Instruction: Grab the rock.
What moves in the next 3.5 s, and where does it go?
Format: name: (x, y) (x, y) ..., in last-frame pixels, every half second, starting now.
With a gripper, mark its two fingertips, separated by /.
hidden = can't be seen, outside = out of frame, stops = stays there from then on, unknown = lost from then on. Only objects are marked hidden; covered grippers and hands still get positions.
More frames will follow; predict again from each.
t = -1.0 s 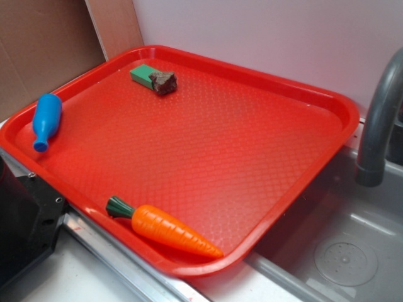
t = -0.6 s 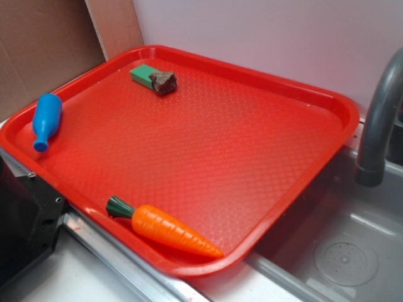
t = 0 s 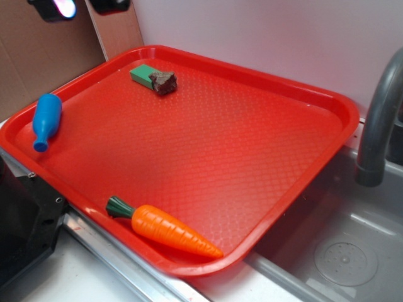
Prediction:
brown rock: (164, 82) (164, 82) (164, 82) (165, 82) (168, 81) (171, 79) (158, 68) (141, 53)
robot's right gripper: (72, 22)/(115, 13) (105, 34)/(152, 14) (113, 46)/(158, 28) (142, 73)/(185, 64) (146, 81)/(187, 74) (154, 90)/(193, 84) (148, 100)/(182, 95) (135, 71)/(171, 70)

